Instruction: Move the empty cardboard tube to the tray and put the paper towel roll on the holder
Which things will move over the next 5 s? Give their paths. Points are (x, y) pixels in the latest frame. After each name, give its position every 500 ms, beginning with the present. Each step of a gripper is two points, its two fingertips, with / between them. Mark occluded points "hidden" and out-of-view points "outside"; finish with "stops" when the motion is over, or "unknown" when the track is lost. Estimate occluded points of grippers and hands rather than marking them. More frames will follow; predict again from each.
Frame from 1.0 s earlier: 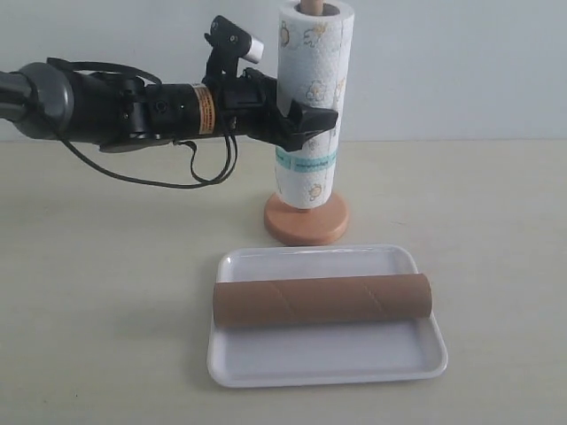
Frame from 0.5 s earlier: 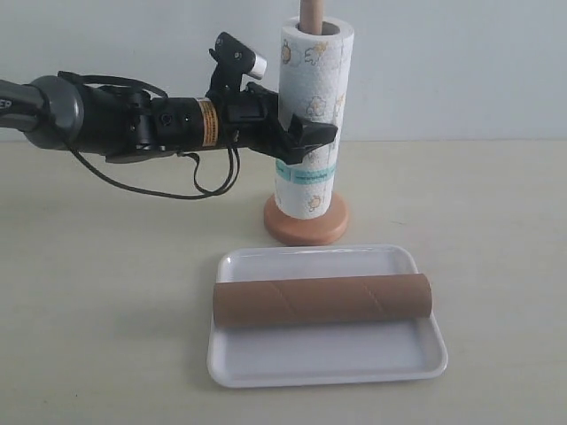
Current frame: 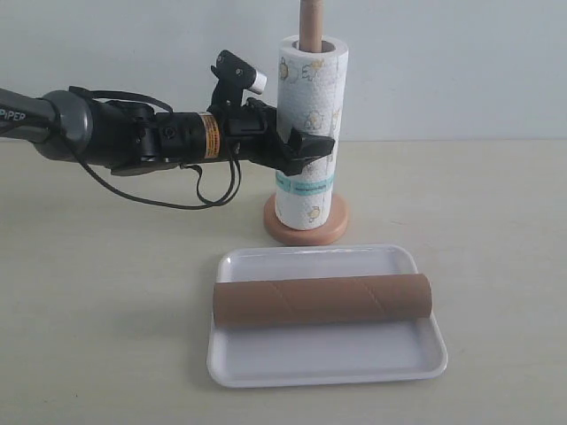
patterned paper towel roll: (309, 132) (311, 134) (307, 131) (306, 127) (328, 135) stops
wooden paper towel holder: (307, 146) (308, 146) (307, 148) (309, 151) (323, 152) stops
white rectangular tray: (324, 317) (324, 317) (325, 321) (325, 328) (325, 334) stops
brown cardboard tube: (322, 300) (322, 300) (322, 304) (322, 311) (322, 316) stops
robot's left gripper: (299, 119)/(333, 143) (304, 102)/(341, 127) (304, 92)/(341, 118) (283, 78)/(315, 96) (278, 76)/(318, 96) (236, 55)/(263, 57) (208, 85)/(209, 84) (182, 216)/(183, 216) (170, 305)/(171, 307) (80, 239)/(81, 244) outside

